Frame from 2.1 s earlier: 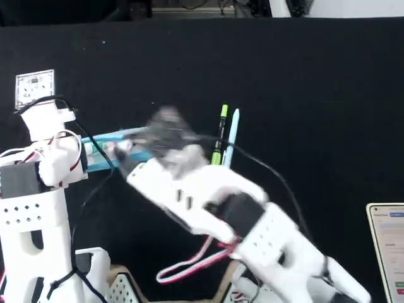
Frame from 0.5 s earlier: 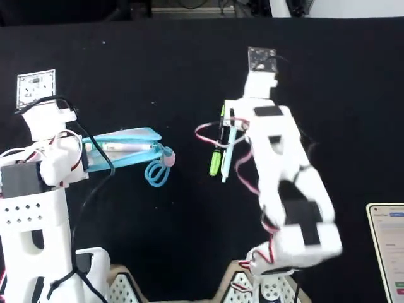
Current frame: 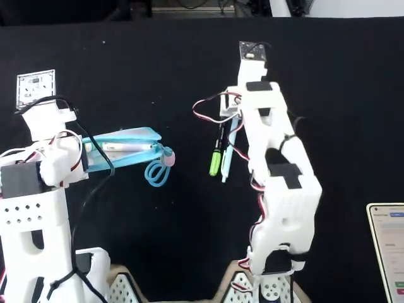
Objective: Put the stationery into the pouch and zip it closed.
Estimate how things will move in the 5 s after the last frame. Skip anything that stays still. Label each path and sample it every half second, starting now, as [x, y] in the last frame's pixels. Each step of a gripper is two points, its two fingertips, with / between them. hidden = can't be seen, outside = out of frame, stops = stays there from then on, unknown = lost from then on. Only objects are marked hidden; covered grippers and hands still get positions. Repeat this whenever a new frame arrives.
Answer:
light blue pen: [230, 145] [234, 145] [249, 155] [233, 153] [217, 150] [201, 147] [167, 140] [134, 133] [128, 119] [125, 131] [125, 152]
right gripper: [230, 116]/[244, 116] [234, 119]/[241, 119] [241, 120]/[247, 119] [225, 122]/[233, 118] [209, 124]/[218, 118] [193, 126]/[204, 117] [155, 116]/[166, 106] [117, 105]/[128, 95] [114, 91]/[126, 80] [110, 113]/[120, 104] [128, 155]/[136, 145]

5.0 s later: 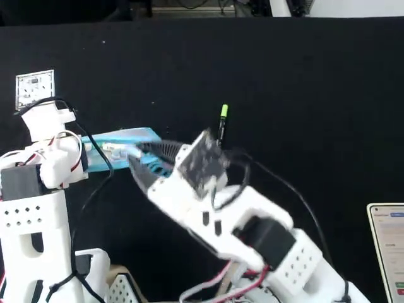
green and black highlighter: [219, 140] [219, 140] [219, 140] [219, 140] [219, 140] [219, 140] [220, 140] [227, 145] [241, 162] [257, 170] hidden
right gripper: [128, 155]/[136, 145] [160, 141]/[170, 130] [196, 130]/[208, 121] [228, 137]/[247, 133] [214, 138]/[232, 136] [215, 135]/[231, 134] [217, 133]/[230, 132] [222, 132]/[230, 131] [231, 145]/[239, 142] [243, 149]/[250, 144] [241, 139]/[248, 134]

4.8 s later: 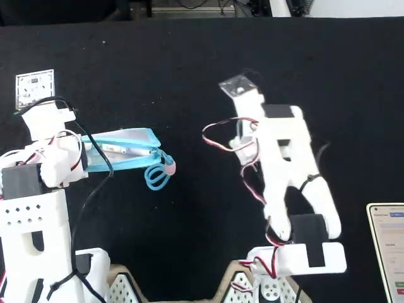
green and black highlighter: hidden hidden hidden [232, 146] [199, 144] [162, 141] [138, 144] [125, 149] [121, 151] stops
right gripper: [242, 139]/[249, 134] [241, 139]/[247, 134] [230, 137]/[239, 130] [219, 135]/[231, 126] [183, 139]/[195, 128] [149, 140]/[160, 128] [128, 142]/[136, 131] [128, 149]/[137, 135] [145, 157]/[159, 137] [164, 164]/[189, 138] [160, 156]/[177, 134]

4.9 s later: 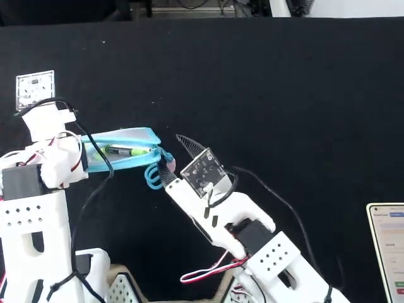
blue mesh zipper pouch: [115, 151] [115, 151] [115, 151] [115, 151] [115, 151] [115, 151] [115, 150] [116, 149] [116, 148] [116, 144] [116, 139]
green and black highlighter: [121, 151] [121, 151] [121, 151] [121, 151] [121, 151] [121, 151] [121, 150] [121, 150] [121, 149] [122, 144] [124, 138]
left gripper: [68, 150]/[74, 150] [68, 150]/[74, 150] [68, 150]/[74, 150] [68, 150]/[74, 150] [68, 150]/[74, 150] [68, 150]/[74, 150] [68, 150]/[74, 150] [68, 150]/[74, 150] [68, 150]/[74, 150] [68, 145]/[74, 145] [68, 138]/[74, 138]
right gripper: [159, 157]/[176, 134] [165, 153]/[182, 133] [163, 156]/[179, 135] [161, 159]/[175, 137] [160, 160]/[172, 136] [160, 157]/[168, 141] [162, 146]/[168, 137] [164, 141]/[171, 132] [167, 138]/[173, 130] [168, 134]/[174, 124] [170, 129]/[175, 117]

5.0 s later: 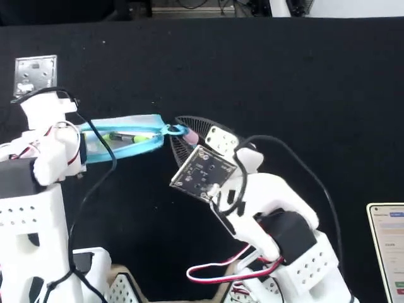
blue mesh zipper pouch: [116, 139] [117, 134] [113, 133] [114, 134] [114, 134] [121, 136] [130, 138] [129, 137] [128, 137] [123, 139] [124, 132]
left gripper: [68, 138]/[74, 138] [68, 133]/[74, 133] [60, 121]/[71, 121] [49, 111]/[78, 110] [43, 128]/[76, 129] [60, 140]/[91, 142] [72, 133]/[100, 133] [97, 153]/[125, 157] [123, 172]/[151, 181] [127, 172]/[162, 187] [109, 156]/[145, 166]
right gripper: [170, 129]/[175, 117] [151, 123]/[157, 111] [145, 123]/[150, 112] [143, 122]/[148, 112] [143, 122]/[148, 112] [149, 131]/[154, 120] [158, 145]/[163, 134] [156, 149]/[161, 137] [155, 153]/[159, 140] [152, 155]/[156, 143] [150, 153]/[155, 141]

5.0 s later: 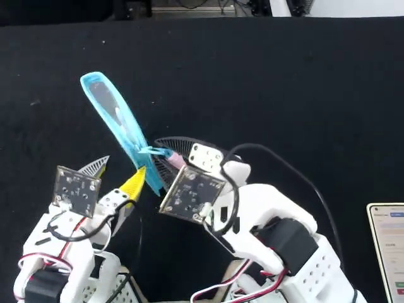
blue mesh zipper pouch: [124, 132] [140, 131] [156, 130] [156, 125] [143, 118] [145, 120] [147, 134] [150, 141] [152, 144] stops
left gripper: [109, 156]/[145, 166] [120, 160]/[154, 173] [132, 165]/[163, 181] [132, 152]/[161, 169] [119, 146]/[151, 158] [126, 147]/[147, 158] [127, 165]/[135, 172] [129, 171]/[137, 180] [131, 170]/[139, 181] stops
right gripper: [150, 153]/[155, 141] [150, 152]/[155, 140] [150, 152]/[155, 140] [150, 151]/[154, 140] [150, 152]/[153, 141] [149, 153]/[153, 141] [149, 157]/[154, 145] [168, 140]/[174, 128] [191, 118]/[198, 107] [206, 105]/[214, 95] [208, 97]/[216, 88]

